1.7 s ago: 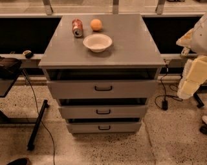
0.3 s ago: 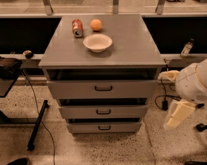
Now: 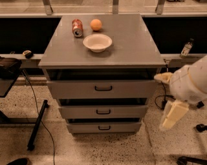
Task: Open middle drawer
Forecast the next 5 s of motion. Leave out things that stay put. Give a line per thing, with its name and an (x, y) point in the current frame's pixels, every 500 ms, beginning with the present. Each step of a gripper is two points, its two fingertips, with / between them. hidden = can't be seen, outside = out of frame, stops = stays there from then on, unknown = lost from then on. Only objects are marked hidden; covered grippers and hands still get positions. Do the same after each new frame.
robot gripper: (155, 77)/(163, 129) (143, 91)/(147, 137) (134, 97)/(139, 140) (128, 100)/(134, 141) (122, 103)/(130, 141) (120, 104)/(130, 142) (118, 103)/(127, 138) (118, 102)/(126, 134) (120, 103)/(127, 134) (124, 103)/(128, 133) (125, 105)/(128, 128)

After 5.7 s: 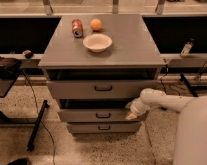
gray drawer with black handle: (103, 112) (103, 115) (103, 116) (103, 116) (103, 116) (103, 116) (103, 116) (103, 116) (104, 119) (104, 122) (104, 124)
robot gripper: (125, 107)/(126, 118) (124, 110)/(125, 121) (122, 113)/(124, 128) (120, 116)/(123, 136) (117, 118)/(122, 141) (116, 118)/(121, 141) (115, 117)/(120, 140) (116, 118)/(119, 139) (116, 123)/(120, 142) (116, 128)/(120, 149) (117, 132)/(121, 154)

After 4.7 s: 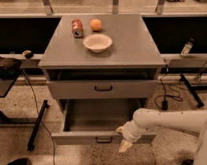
gray drawer with black handle: (104, 122) (104, 124) (104, 126) (104, 127) (104, 127) (104, 127) (104, 127) (104, 128) (104, 130) (104, 134) (104, 134)
robot gripper: (116, 130)/(120, 152) (118, 133)/(121, 155) (120, 136)/(122, 159) (121, 136)/(122, 155) (120, 130)/(121, 139) (118, 129)/(118, 130) (114, 131)/(115, 133) (113, 137)/(114, 139) (113, 142)/(114, 144) (113, 150)/(114, 152) (115, 148)/(116, 150)

